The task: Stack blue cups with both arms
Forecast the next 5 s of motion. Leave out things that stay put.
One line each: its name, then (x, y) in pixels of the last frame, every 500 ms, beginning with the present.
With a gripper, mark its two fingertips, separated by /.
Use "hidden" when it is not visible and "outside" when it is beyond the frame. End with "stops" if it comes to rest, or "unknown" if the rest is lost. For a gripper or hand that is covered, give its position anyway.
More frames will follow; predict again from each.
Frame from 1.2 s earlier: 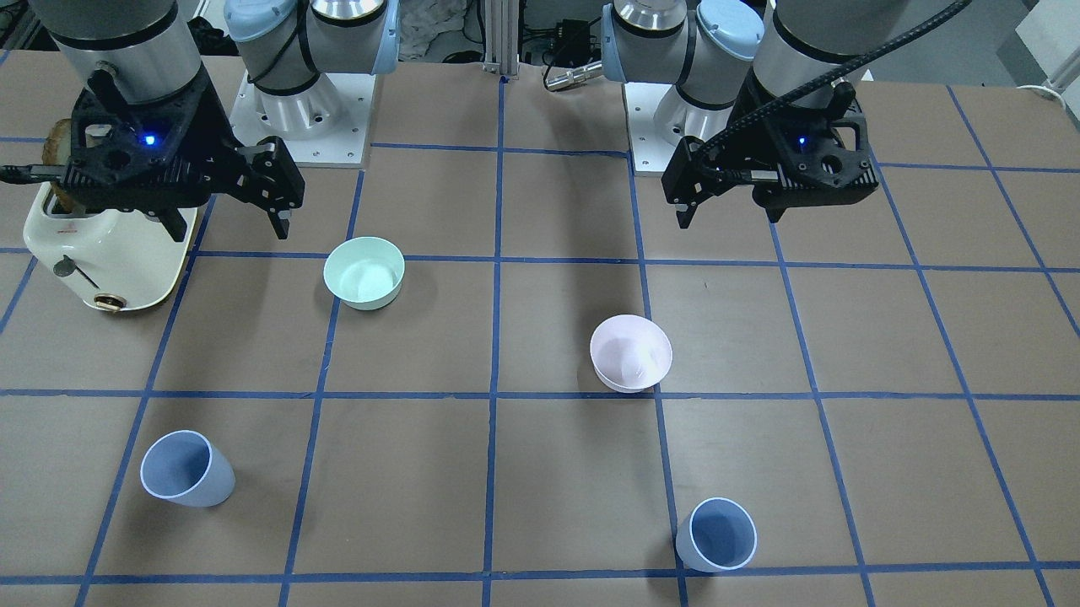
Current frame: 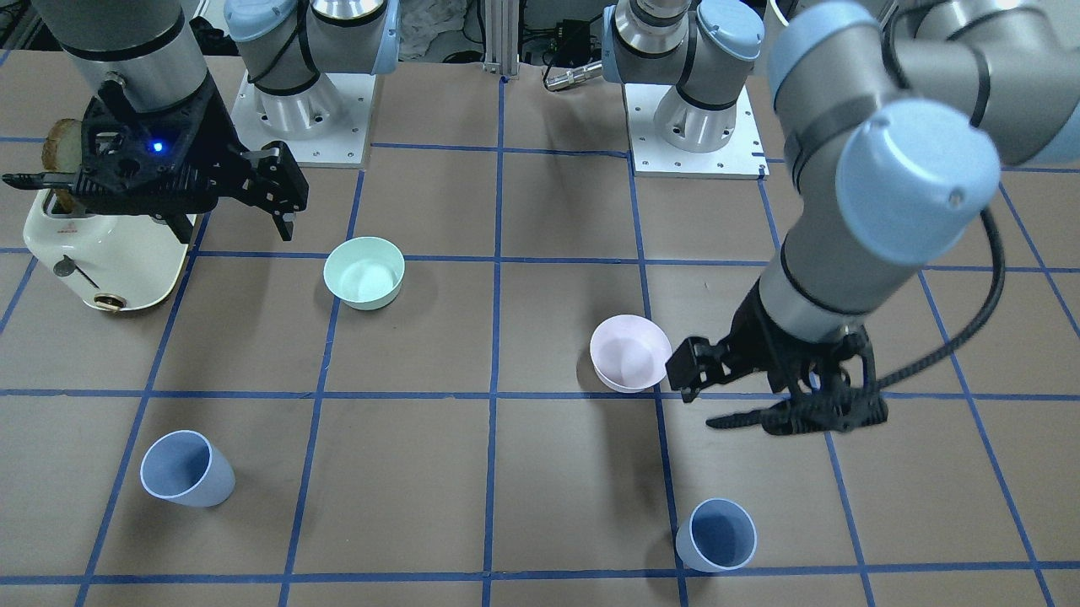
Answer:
blue plastic cup: (187, 469) (187, 469) (187, 469) (187, 469) (187, 469) (187, 469) (186, 468) (185, 466) (183, 464) (244, 439) (347, 398)
blue plastic cup: (715, 536) (715, 536) (715, 536) hidden hidden hidden (488, 371) stops
robot's left gripper: (768, 380)/(687, 389) (739, 508)/(666, 518) (710, 520)/(668, 525) (647, 517)/(644, 517) (517, 433)/(514, 433) (464, 372)/(461, 373) (471, 371)/(455, 372) (538, 339)/(473, 343) (651, 260)/(571, 261) (725, 225)/(648, 230) (761, 223)/(684, 233)
robot's right gripper: (286, 235)/(194, 238) (265, 245)/(174, 245) (226, 280)/(138, 277) (162, 360)/(77, 355) (150, 432)/(68, 429) (164, 459)/(87, 458) (178, 460)/(105, 460) (173, 464)/(133, 463) (156, 466)/(152, 466) (165, 446)/(161, 446) (314, 392)/(310, 392)

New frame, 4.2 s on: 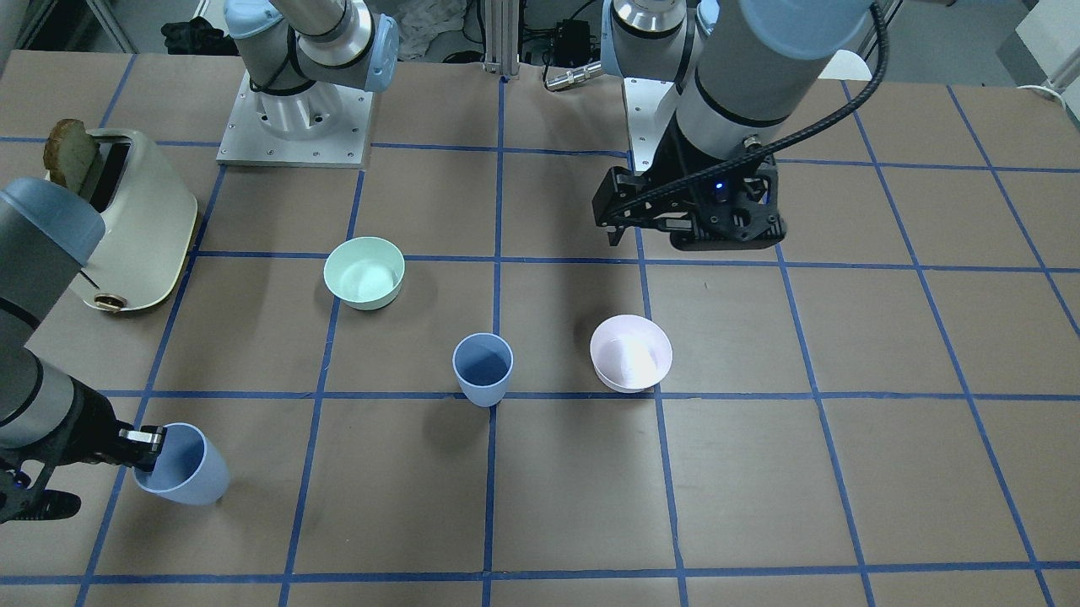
blue plastic cup: (182, 464) (286, 422) (389, 381) (458, 348) (467, 339) (474, 340) (480, 341) (482, 345) stops
robot's left gripper: (690, 238)/(612, 241) (744, 227)/(667, 234) (766, 220)/(688, 231) (794, 244)/(716, 258) (791, 275)/(714, 288) (759, 237)/(680, 244) (740, 198)/(661, 201) (749, 180)/(670, 185) (756, 187)/(677, 193) (750, 202)/(669, 206) (747, 219)/(665, 221)
robot's right gripper: (152, 462)/(149, 462) (213, 431)/(209, 431) (378, 366)/(374, 366) (423, 337)/(419, 337) (439, 330)/(436, 330) (445, 334)/(441, 334) (449, 333)/(445, 333) (453, 346)/(421, 347) (368, 343)/(286, 343) (295, 281)/(203, 282) (282, 267)/(188, 270)

